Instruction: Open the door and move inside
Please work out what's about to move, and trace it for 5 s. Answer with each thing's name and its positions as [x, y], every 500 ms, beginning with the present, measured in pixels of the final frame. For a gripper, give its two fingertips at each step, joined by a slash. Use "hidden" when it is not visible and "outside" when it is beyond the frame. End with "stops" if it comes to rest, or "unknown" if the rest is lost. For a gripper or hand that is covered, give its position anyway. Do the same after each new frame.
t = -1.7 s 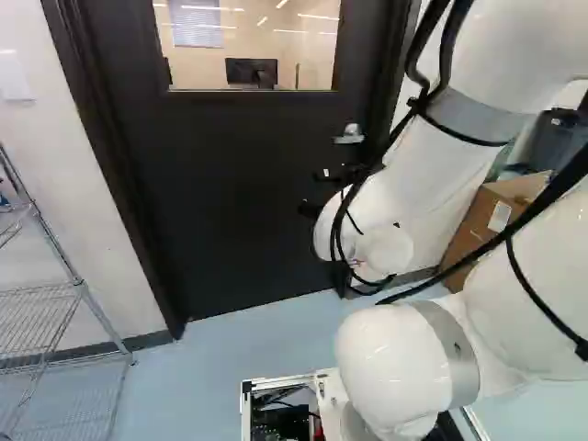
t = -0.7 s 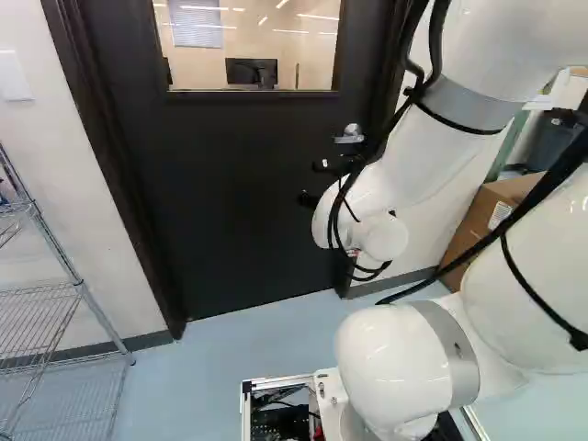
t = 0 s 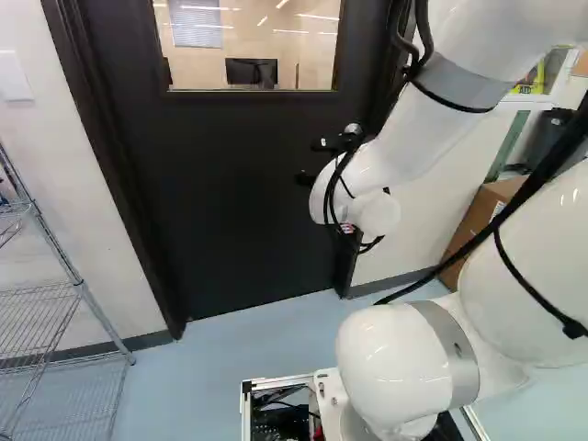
robot's right gripper: [302, 171]/[341, 170] [302, 157]/[341, 156] [303, 143]/[341, 143] [304, 130]/[342, 130] [303, 122]/[340, 122] [302, 126]/[338, 126] [301, 135]/[336, 136] [300, 145]/[334, 145] [300, 155]/[333, 154] [300, 160]/[334, 160] [302, 161]/[338, 161]

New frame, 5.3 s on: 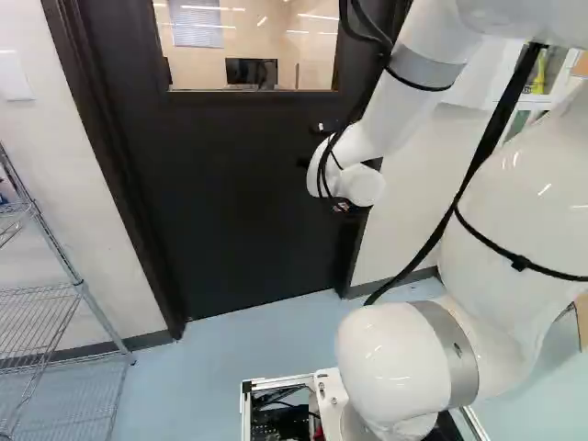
robot's right gripper: [303, 157]/[339, 156] [304, 147]/[341, 147] [305, 136]/[343, 136] [309, 123]/[346, 123] [311, 119]/[347, 120] [310, 128]/[345, 128] [310, 137]/[344, 138] [309, 147]/[342, 147] [308, 156]/[341, 157] [309, 158]/[342, 159] [318, 155]/[350, 161]

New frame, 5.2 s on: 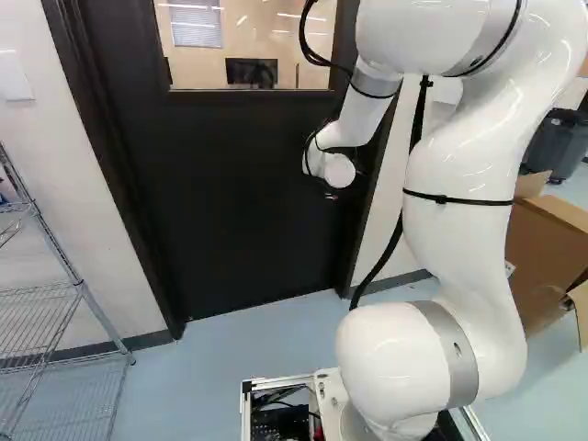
dark door with window: [238, 146] [235, 145] [232, 144] [229, 142] [227, 142] [226, 141] [225, 141] [223, 141] [217, 140] [210, 138] [205, 137]
robot's right gripper: [320, 154]/[351, 162] [315, 150]/[344, 159] [308, 146]/[336, 155] [301, 143]/[328, 151] [299, 143]/[326, 151] [294, 146]/[322, 152] [271, 151]/[300, 151] [253, 156]/[281, 152] [247, 153]/[274, 149] [245, 153]/[273, 149] [248, 157]/[276, 153]

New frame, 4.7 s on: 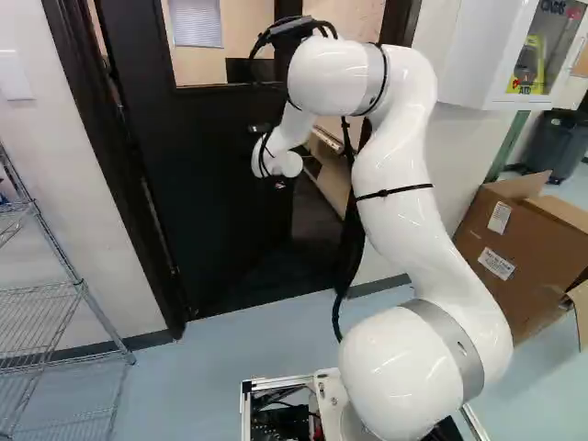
robot's right gripper: [246, 155]/[274, 151] [249, 159]/[278, 154] [253, 163]/[283, 158] [261, 167]/[292, 162] [272, 171]/[304, 167] [284, 175]/[317, 171] [295, 179]/[331, 176] [309, 181]/[345, 180] [322, 182]/[360, 183] [327, 183]/[365, 184] [327, 183]/[365, 184]

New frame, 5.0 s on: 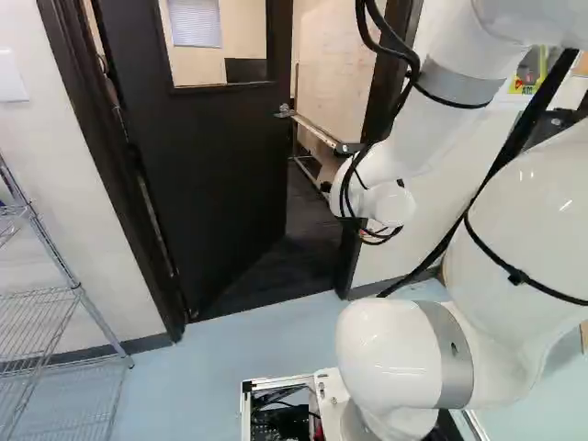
dark door with window: [202, 138] [232, 138] [262, 139] [281, 141] [288, 144] [291, 149] [295, 154] [298, 158] stops

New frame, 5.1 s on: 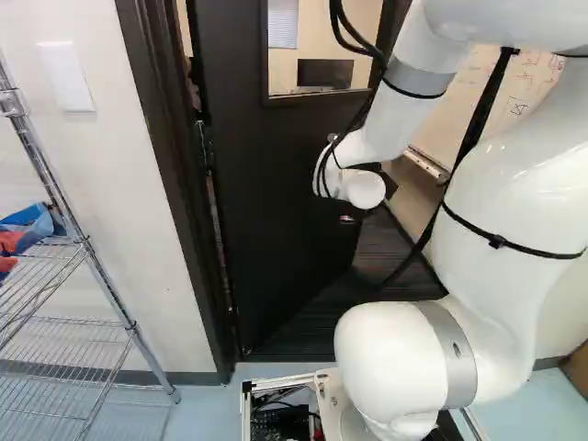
dark door with window: [298, 158] [294, 157] [289, 156] [280, 155] [270, 154] [261, 153] [254, 153] [247, 154] [236, 158] [228, 163] [222, 167]
robot's right gripper: [322, 174]/[357, 179] [320, 171]/[354, 179] [310, 168]/[344, 176] [301, 166]/[333, 173] [291, 163]/[323, 170] [282, 162]/[314, 167] [274, 163]/[305, 166] [263, 163]/[295, 165] [252, 164]/[284, 163] [243, 165]/[275, 162] [237, 165]/[269, 162]

